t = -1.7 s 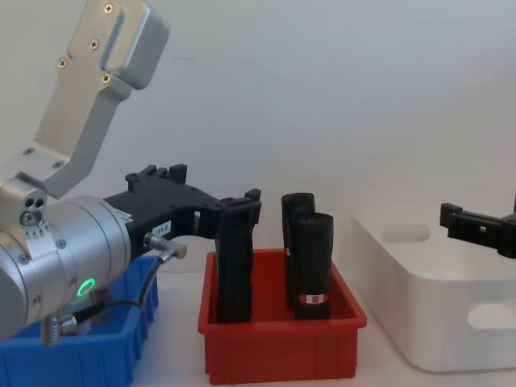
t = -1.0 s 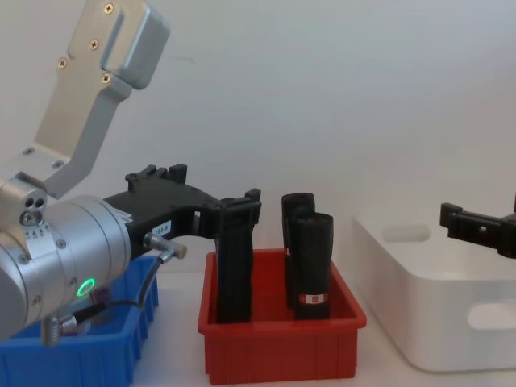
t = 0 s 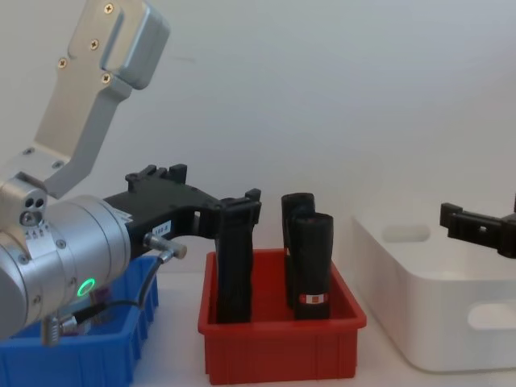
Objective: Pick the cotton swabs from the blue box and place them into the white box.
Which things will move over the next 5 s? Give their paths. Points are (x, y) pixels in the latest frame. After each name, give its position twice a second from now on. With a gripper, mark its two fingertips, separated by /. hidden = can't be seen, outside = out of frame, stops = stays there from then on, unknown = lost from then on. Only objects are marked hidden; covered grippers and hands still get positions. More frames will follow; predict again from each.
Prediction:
clear swab jar with light blue lid: (69, 325) (69, 325) (69, 325) (69, 325) (69, 325) (69, 325) (69, 325) (70, 325) (76, 323) (83, 292) (105, 245)
left gripper: (254, 198)/(179, 173) (237, 201)/(163, 179) (214, 207)/(143, 188) (172, 227)/(105, 214) (136, 251)/(69, 239) (107, 272)/(41, 261) (104, 282)/(43, 274) (101, 292)/(45, 286) (99, 293)/(55, 288) (105, 259)/(59, 252) (127, 212)/(83, 203)

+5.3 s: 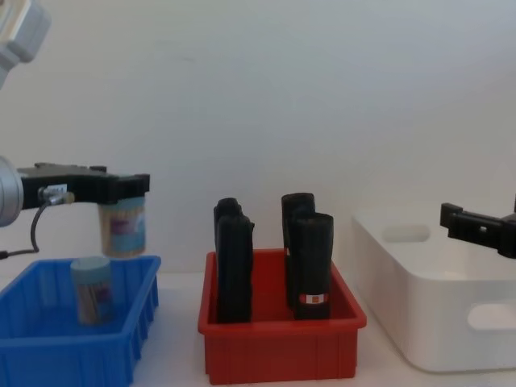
clear swab jar with light blue lid: (122, 216) (159, 197) (196, 178) (234, 160) (236, 158) (239, 157) stops
left gripper: (143, 182)/(100, 173) (179, 161)/(137, 154) (214, 139)/(174, 135) (250, 118)/(211, 116) (252, 117)/(214, 115) (255, 115)/(216, 114) stops
right gripper: (447, 214)/(514, 202) (447, 214)/(514, 202) (447, 214)/(514, 202) (447, 214)/(514, 202) (420, 204)/(485, 189) (394, 194)/(454, 176) (367, 188)/(423, 166) (341, 194)/(391, 171) (315, 200)/(360, 177) (282, 207)/(321, 182) (256, 203)/(293, 178)

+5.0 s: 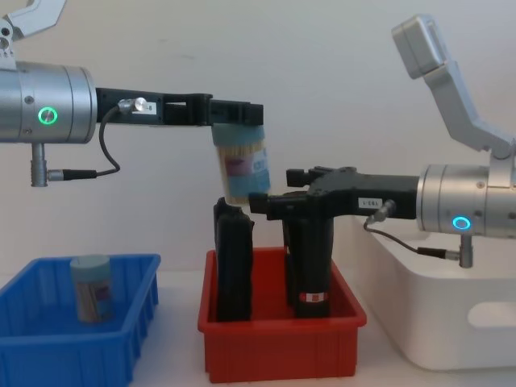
clear swab jar with light blue lid: (241, 156) (241, 156) (241, 156) (240, 153) (243, 149) (259, 140) (301, 117) (344, 94) (403, 79) (456, 98) (476, 153)
left gripper: (256, 114)/(218, 113) (256, 114)/(218, 113) (256, 114)/(218, 113) (260, 114)/(210, 111) (263, 113)/(204, 109) stops
right gripper: (256, 203)/(293, 178) (245, 197)/(283, 176) (235, 191)/(272, 173) (231, 186)/(264, 170) (232, 180)/(262, 166) (247, 171)/(277, 158) (286, 145)/(318, 136) (325, 119)/(359, 114) (379, 103)/(419, 101) (429, 121)/(473, 120) (451, 173)/(494, 172)

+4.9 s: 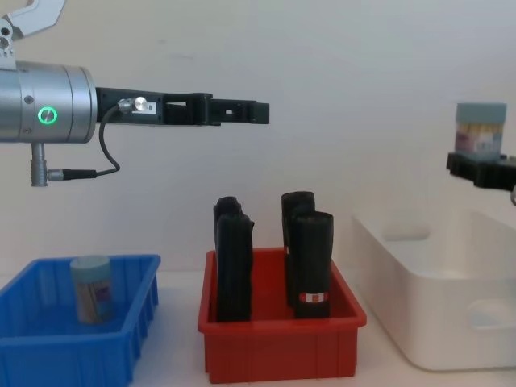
clear swab jar with light blue lid: (478, 142) (467, 197) (478, 285) (489, 329) stops
left gripper: (263, 113)/(200, 108) (263, 113)/(200, 108) (263, 113)/(200, 108) (263, 113)/(200, 108) (263, 113)/(200, 108) (262, 133)/(201, 126) (259, 168)/(201, 154) (257, 185)/(191, 165) (255, 197)/(183, 172) stops
right gripper: (453, 162)/(497, 161) (444, 217)/(485, 215) (434, 243)/(485, 241) (434, 225)/(494, 224) (448, 184)/(510, 182) (449, 188)/(513, 185) (449, 202)/(514, 194) (448, 209)/(514, 199) (447, 214)/(514, 202) (447, 214)/(514, 202) (439, 216)/(509, 203)

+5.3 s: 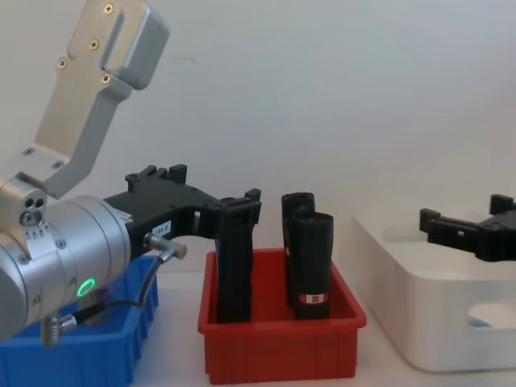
black roll with red and white label: (311, 281) (311, 281) (311, 281) (311, 281) (311, 281) (311, 281) (314, 254) (317, 226) (330, 194) (367, 161) (415, 155)
right gripper: (427, 219)/(497, 204) (372, 223)/(435, 204) (320, 225)/(380, 205) (303, 231)/(361, 211) (293, 239)/(348, 218) (286, 247)/(332, 228) (292, 217)/(335, 203) (297, 188)/(337, 178) (312, 154)/(352, 147) (348, 120)/(392, 114) (396, 114)/(442, 108)

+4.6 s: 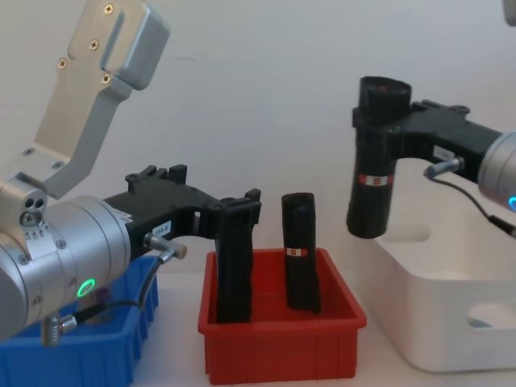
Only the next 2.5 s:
black roll with red and white label: (377, 157) (424, 155) (426, 191) (431, 232) (438, 278) (439, 305)
right gripper: (358, 116)/(402, 110) (406, 114)/(452, 107) (407, 150)/(452, 144) (401, 178)/(451, 169) (391, 184)/(450, 172) (390, 181)/(449, 168)

